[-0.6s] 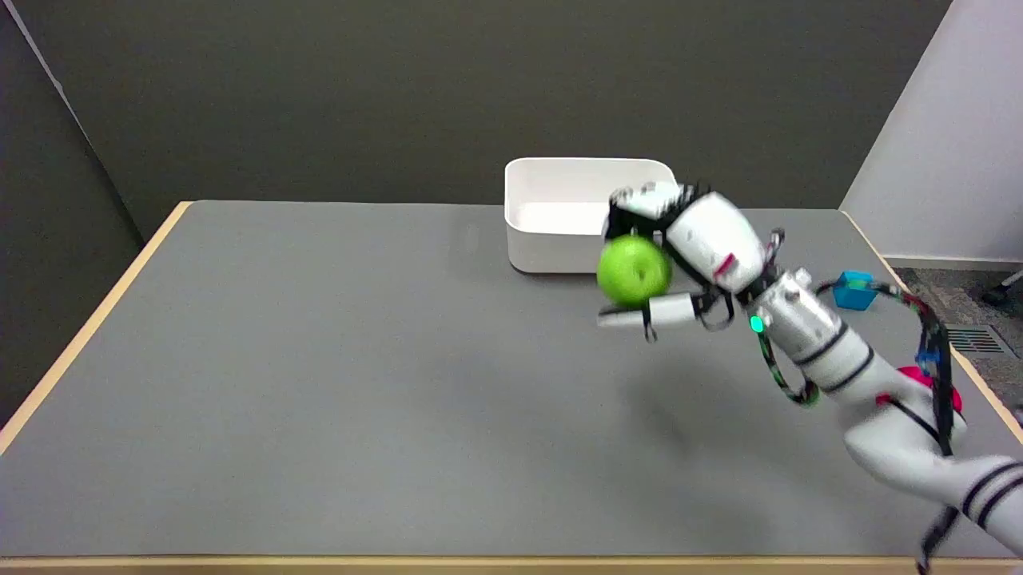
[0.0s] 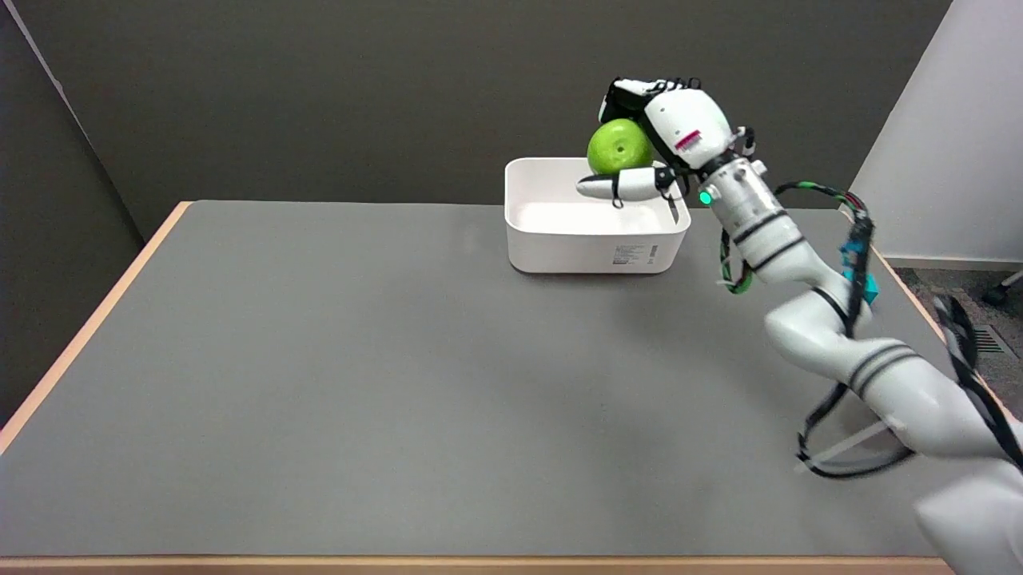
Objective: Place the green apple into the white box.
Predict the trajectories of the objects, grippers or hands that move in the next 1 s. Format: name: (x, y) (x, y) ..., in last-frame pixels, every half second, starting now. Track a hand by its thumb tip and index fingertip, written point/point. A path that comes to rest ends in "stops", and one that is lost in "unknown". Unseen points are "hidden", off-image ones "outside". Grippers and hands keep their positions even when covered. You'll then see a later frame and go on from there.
robot hand: (579, 187)/(603, 121) (572, 177)/(603, 128) (585, 155)/(603, 89)

